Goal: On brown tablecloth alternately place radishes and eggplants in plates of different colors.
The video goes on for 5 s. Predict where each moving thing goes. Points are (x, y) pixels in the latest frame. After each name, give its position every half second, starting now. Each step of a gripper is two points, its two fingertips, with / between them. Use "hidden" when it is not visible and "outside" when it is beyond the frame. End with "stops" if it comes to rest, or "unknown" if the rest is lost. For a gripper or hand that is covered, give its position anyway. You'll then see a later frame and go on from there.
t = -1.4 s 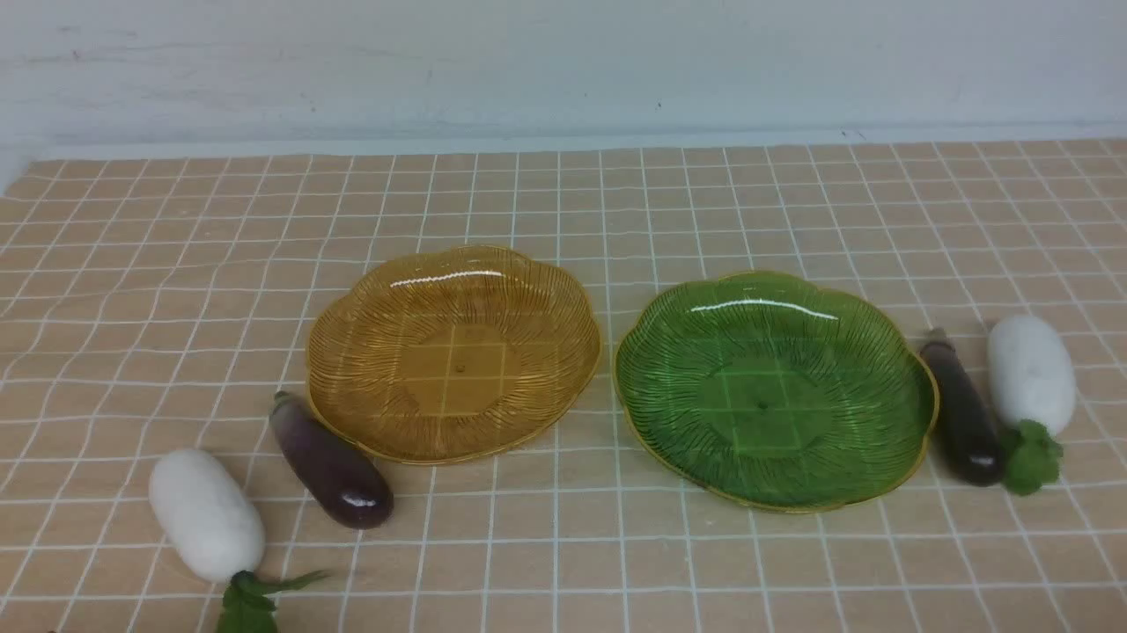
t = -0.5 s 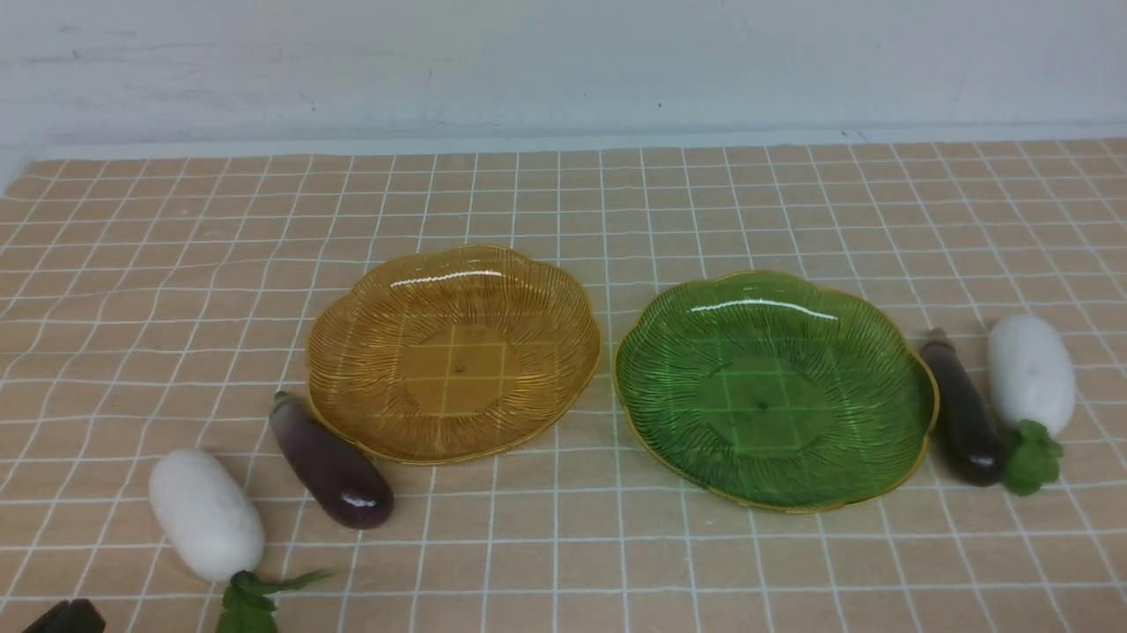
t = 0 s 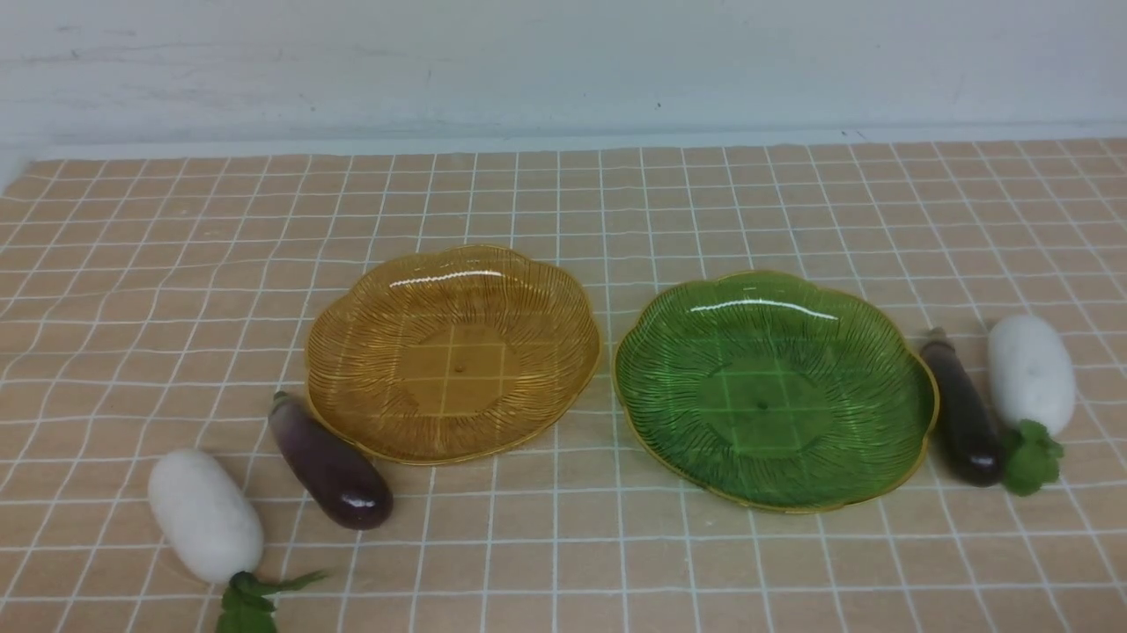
white radish with green leaves: (217, 533) (217, 533) (217, 533) (217, 533) (217, 533) (194, 545) (303, 409) (389, 349) (430, 362) stops
white radish with green leaves: (1032, 396) (1032, 396) (1032, 396) (1032, 396) (1032, 396) (1032, 396) (1032, 396) (1032, 396) (1032, 396) (1032, 396) (1051, 350)
robot's left gripper: outside outside (157, 489)/(157, 489) (136, 450)/(136, 450) (145, 475)/(209, 453) (158, 534)/(252, 493) (189, 385)/(248, 371) (397, 301)/(449, 299) (366, 279)/(434, 282) (351, 234)/(352, 234) (208, 82)/(208, 82)
robot's right gripper: outside outside outside outside (1107, 475)/(1107, 475) (1106, 476)/(1106, 476) (1107, 445)/(1107, 445) outside (1077, 289)/outside (999, 361)/(1093, 381) (1002, 238)/(1069, 255)

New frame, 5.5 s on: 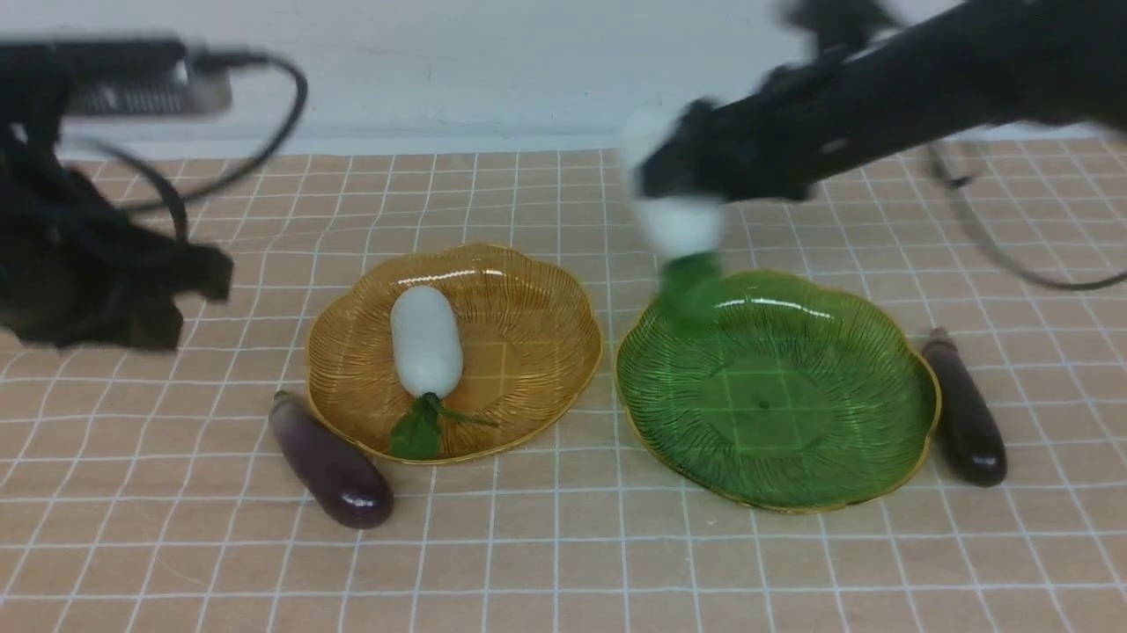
white radish with green leaves: (678, 207) (552, 319) (519, 360) (504, 362) (505, 360) (483, 362) (488, 357) (512, 349) stops
purple eggplant: (331, 466) (331, 466) (331, 466) (331, 466) (326, 468) (328, 467) (329, 466) (316, 475) (281, 497) (286, 355) (610, 331)
robot's left gripper: (189, 409)/(189, 409) (189, 423)/(189, 423) (191, 407)/(220, 398) (184, 406)/(212, 388) (250, 418)/(301, 386) (255, 421)/(308, 386) (250, 422)/(304, 388) (241, 417)/(295, 384) (254, 438)/(287, 418) (172, 326)/(194, 317) (650, 204)/(669, 199)
robot's right gripper: (523, 261)/(580, 260) (449, 275)/(522, 284) (590, 166)/(652, 173) (828, 127)/(864, 123) (885, 197)/(916, 191) (879, 199)/(909, 193) (879, 199)/(909, 193) (878, 198)/(909, 193) (879, 198)/(909, 193) (964, 185)/(996, 173) (1120, 148)/outside

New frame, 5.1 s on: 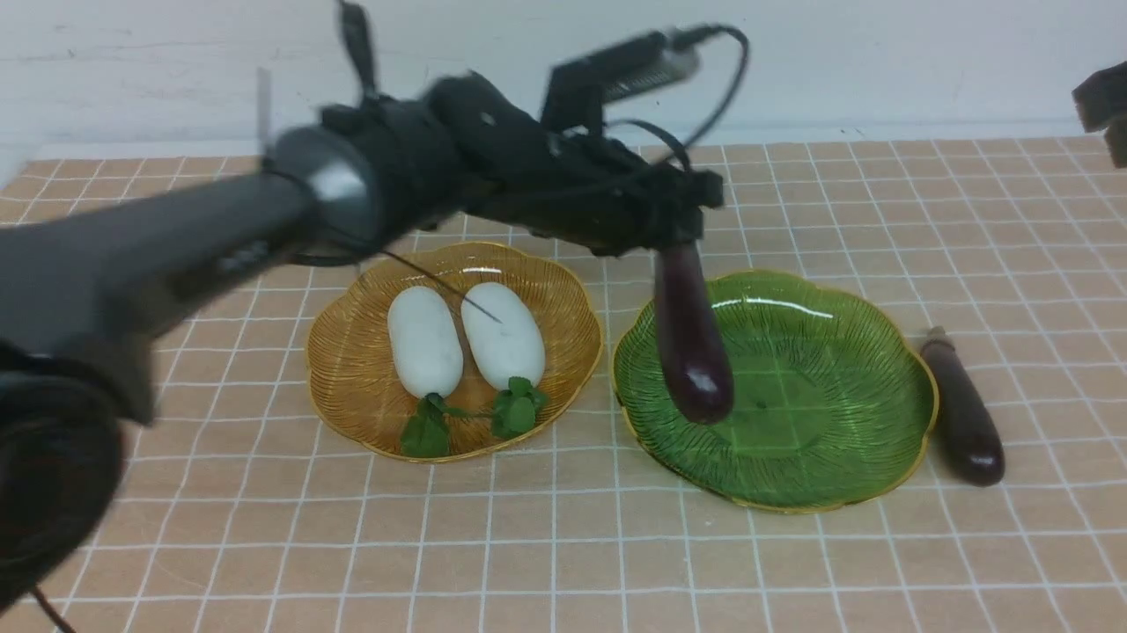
purple eggplant: (690, 334) (737, 382) (736, 390) (750, 394) (747, 394) (722, 388) (714, 385) (720, 387) stops
dark purple eggplant: (963, 411) (963, 411) (963, 411) (963, 411) (1044, 343) (840, 368) (821, 378) stops
robot's left gripper: (696, 238)/(719, 234) (624, 220)/(653, 213) (374, 200)/(374, 200) (265, 137)/(265, 137) (92, 240)/(92, 240) outside outside outside outside outside outside
robot's right gripper: (1119, 150)/outside (1036, 274)/(1070, 271) (929, 331)/(994, 344) (951, 357)/(978, 361) (834, 223)/(862, 227) (780, 284)/(845, 290) (1083, 6)/(1084, 6) outside outside outside outside

